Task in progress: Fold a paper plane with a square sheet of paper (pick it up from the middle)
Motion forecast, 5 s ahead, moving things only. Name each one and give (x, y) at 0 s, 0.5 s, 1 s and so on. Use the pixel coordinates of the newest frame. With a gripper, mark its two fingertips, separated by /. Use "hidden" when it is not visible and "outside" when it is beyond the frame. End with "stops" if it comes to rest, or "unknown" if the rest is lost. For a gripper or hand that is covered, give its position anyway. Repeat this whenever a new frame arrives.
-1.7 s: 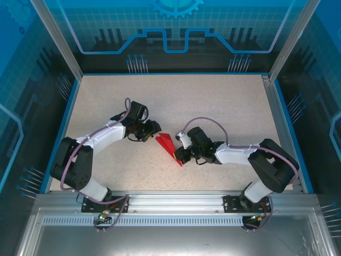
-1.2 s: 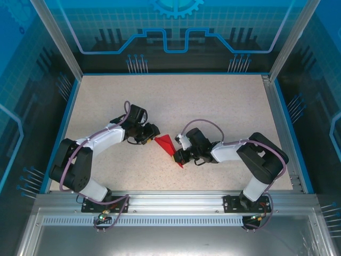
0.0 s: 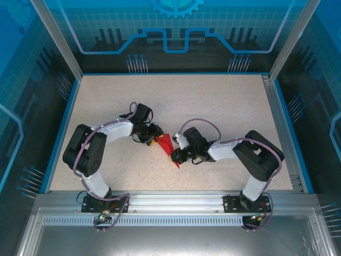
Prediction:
robot's left gripper: (156, 141)/(162, 137) (158, 139)/(159, 139) (159, 138)/(160, 138) (159, 137)/(159, 137) (159, 137)/(159, 137) (152, 135)/(158, 131) (150, 138)/(156, 134) (154, 140)/(160, 136) (159, 146)/(164, 143) (166, 140)/(171, 138) (167, 142)/(171, 139)

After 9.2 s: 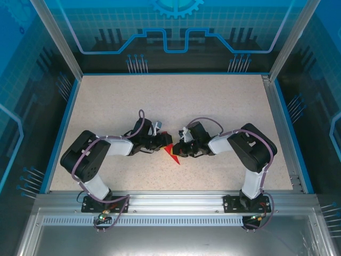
robot's right gripper: (172, 153)/(172, 153) (171, 153)/(172, 153) (174, 156)/(175, 156) (173, 159)/(176, 159) (175, 160)/(176, 160) (177, 160)/(178, 160) (177, 162)/(179, 162) (179, 163)/(180, 163) (179, 156)/(180, 156) (173, 159)/(173, 159) (175, 161)/(176, 161)

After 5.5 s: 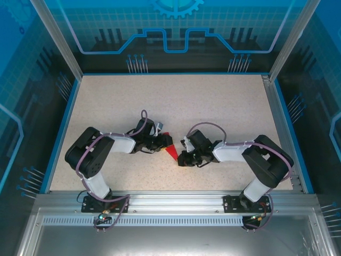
robot's left gripper: (168, 146)/(173, 143) (168, 146)/(173, 143) (168, 145)/(174, 143) (168, 141)/(173, 139) (168, 143)/(173, 141) (165, 138)/(169, 135) (157, 131)/(161, 128) (156, 124)/(161, 122) (167, 139)/(172, 137) stops
robot's right gripper: (178, 164)/(179, 164) (171, 153)/(171, 153) (173, 156)/(173, 156) (173, 156)/(173, 156) (173, 156)/(173, 156) (173, 156)/(173, 156) (173, 156)/(173, 156) (173, 156)/(173, 156) (173, 156)/(173, 156) (173, 155)/(173, 155) (168, 152)/(169, 152)

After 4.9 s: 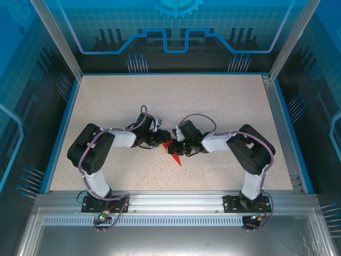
robot's left gripper: (166, 142)/(171, 139) (166, 141)/(171, 139) (166, 141)/(171, 139) (166, 141)/(171, 139) (166, 141)/(171, 139) (160, 139)/(170, 134) (162, 141)/(174, 137) (156, 143)/(170, 140) (157, 144)/(170, 141) (156, 145)/(166, 143) (154, 147)/(160, 145)
robot's right gripper: (168, 152)/(168, 152) (171, 155)/(172, 155) (176, 160)/(177, 160) (179, 164)/(180, 164) (184, 165)/(187, 165) (190, 149)/(200, 151) (189, 148)/(200, 151) (188, 152)/(199, 154) (182, 152)/(192, 154) (180, 151)/(189, 153) (175, 150)/(184, 151)

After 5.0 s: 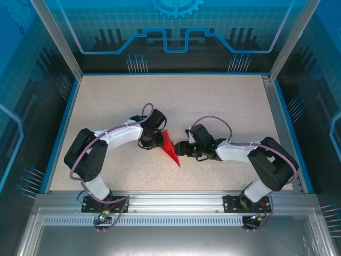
red folded paper plane: (167, 146) (167, 146) (167, 146) (167, 146) (167, 146) (174, 138) (180, 137) stops
robot's left gripper: (154, 147)/(160, 145) (154, 146)/(159, 145) (153, 146)/(159, 145) (153, 146)/(159, 145) (152, 146)/(158, 144) (150, 141)/(155, 139) (145, 140)/(151, 137) (144, 139)/(150, 137) stops
robot's right gripper: (175, 150)/(184, 151) (170, 151)/(177, 151) (167, 152)/(174, 151) (167, 153)/(173, 152) (168, 153)/(172, 152) (176, 147)/(176, 147) (183, 141)/(183, 141) (182, 144)/(184, 144) (180, 143)/(183, 142) stops

